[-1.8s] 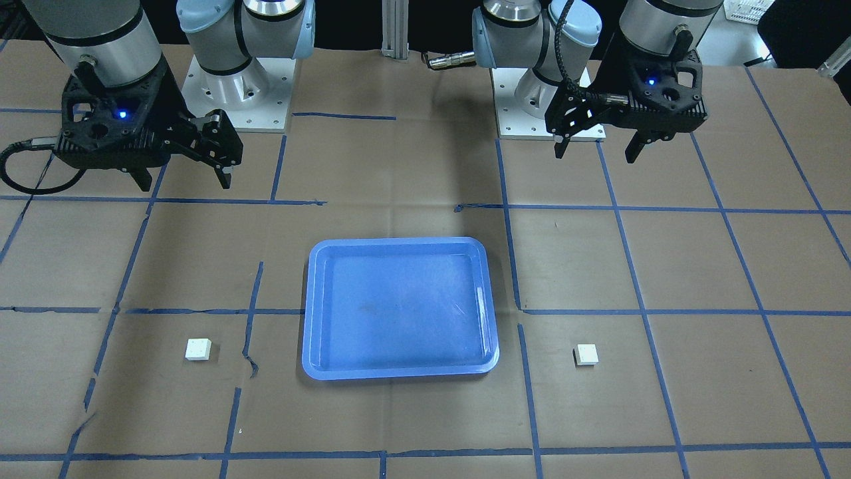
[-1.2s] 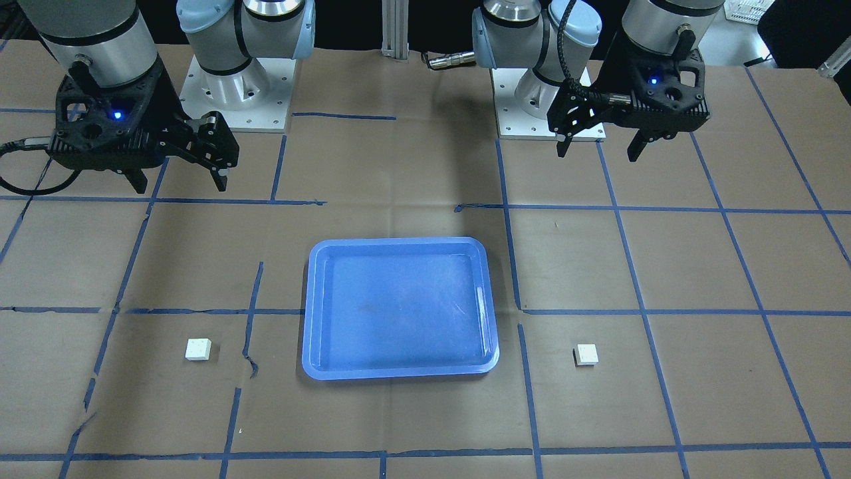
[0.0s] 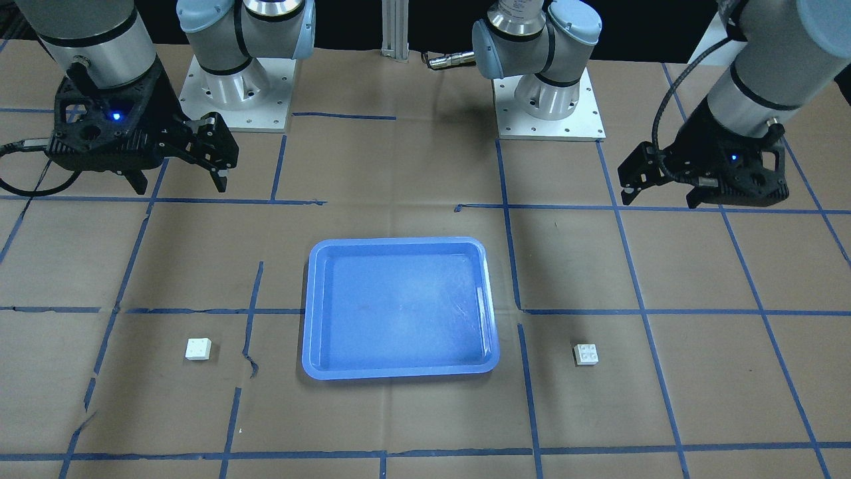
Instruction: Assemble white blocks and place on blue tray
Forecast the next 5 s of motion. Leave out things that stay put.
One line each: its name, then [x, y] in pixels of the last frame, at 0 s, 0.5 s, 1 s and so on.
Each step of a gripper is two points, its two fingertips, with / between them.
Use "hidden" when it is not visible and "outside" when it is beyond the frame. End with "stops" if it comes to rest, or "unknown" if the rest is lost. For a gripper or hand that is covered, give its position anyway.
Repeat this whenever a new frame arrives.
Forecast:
small white block: [585, 354] [585, 354] [585, 354] [585, 354] [586, 354] [587, 355] [594, 357] [603, 360] [606, 361] hidden hidden
robot's left gripper: [685, 208]/[625, 204] [677, 265]/[622, 262] [657, 281]/[606, 277] [647, 296]/[598, 293] [642, 338]/[594, 335] [629, 359]/[582, 354] [623, 365]/[578, 360] [608, 365]/[587, 362] [601, 362]/[583, 358] [537, 331]/[520, 320] [466, 302]/[458, 285]
robot's right gripper: [221, 188]/[148, 190] [221, 189]/[148, 191] [222, 189]/[148, 191] [222, 183]/[149, 185] [220, 171]/[145, 185] [212, 160]/[150, 199] [188, 173]/[158, 228] [131, 214]/[113, 273] [140, 264]/[125, 323] [159, 294]/[146, 348] [187, 312]/[173, 361]

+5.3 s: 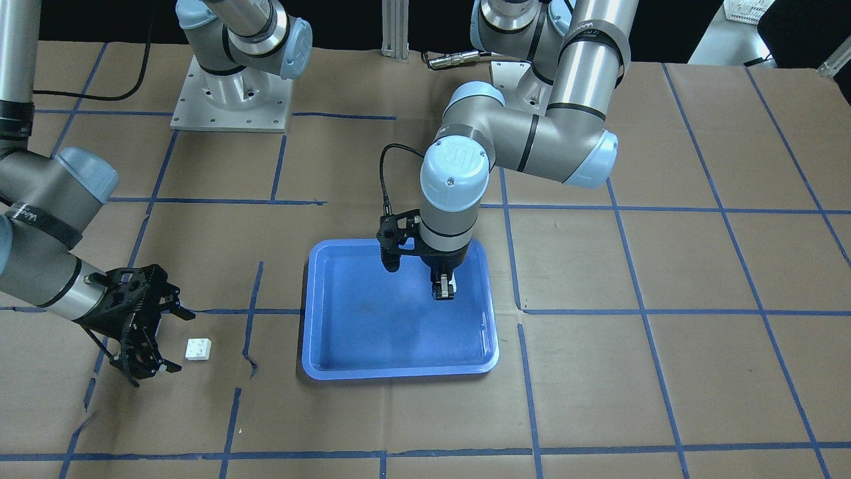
small white block: [198, 349] [198, 349] [198, 348] [199, 347] [199, 345] [192, 349] [214, 335] [251, 310] [288, 285] [321, 279] [351, 283]
small white block: [445, 285] [429, 286] [417, 287] stops
robot's left gripper: [437, 293]/[435, 276] [419, 295]/[420, 278] [406, 296]/[407, 279] [403, 303]/[404, 279] [410, 301]/[409, 257] [475, 265]/[455, 220] [556, 224]/[507, 190] [590, 201]/[526, 190] [600, 192]/[537, 194] stops
robot's right gripper: [193, 320]/[179, 368] [198, 321]/[186, 368] [199, 321]/[187, 367] [202, 326]/[193, 365] [202, 335]/[196, 359] [196, 342]/[191, 360] [187, 340]/[181, 359] [211, 303]/[204, 323] [279, 273]/[275, 292] [339, 269]/[336, 286] [373, 279]/[371, 295]

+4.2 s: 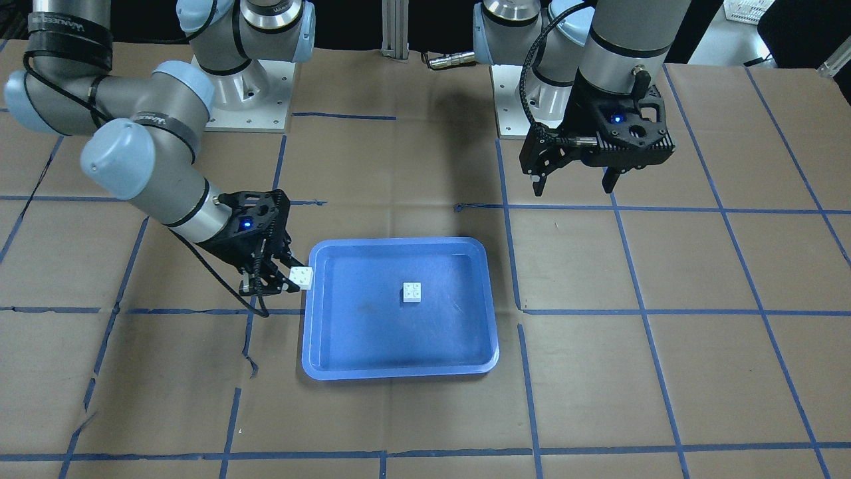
small white block: [300, 277] [331, 281] [361, 285] [383, 289] [389, 292] [396, 290] stops
robot's right gripper: [301, 270]/[297, 289] [354, 272]/[351, 289] [377, 280]/[375, 296] [383, 286]/[381, 301] [389, 287]/[387, 302] [395, 284]/[393, 300] [395, 284]/[393, 299] [396, 281]/[394, 301] [396, 278]/[393, 303] [387, 272]/[381, 314] [362, 248]/[346, 293]

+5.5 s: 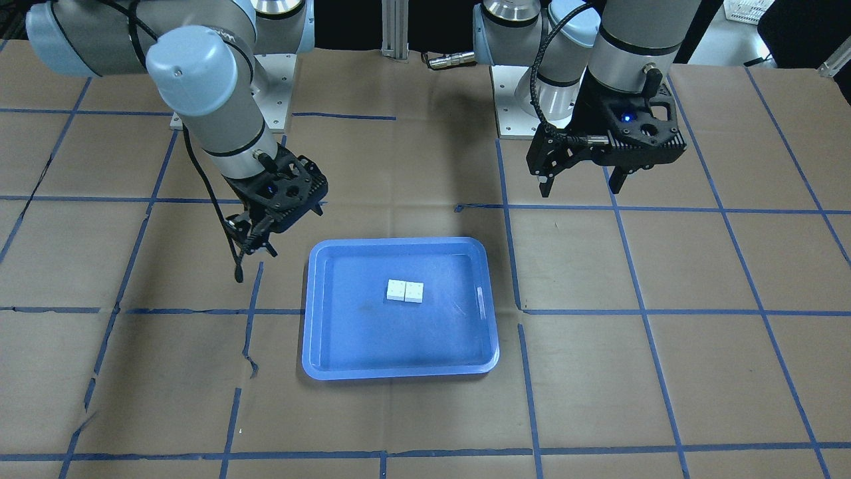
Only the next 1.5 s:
robot's right gripper: [318, 215]/[277, 252] [284, 182]/[224, 202] [239, 156]/[171, 163] [222, 152]/[151, 152]

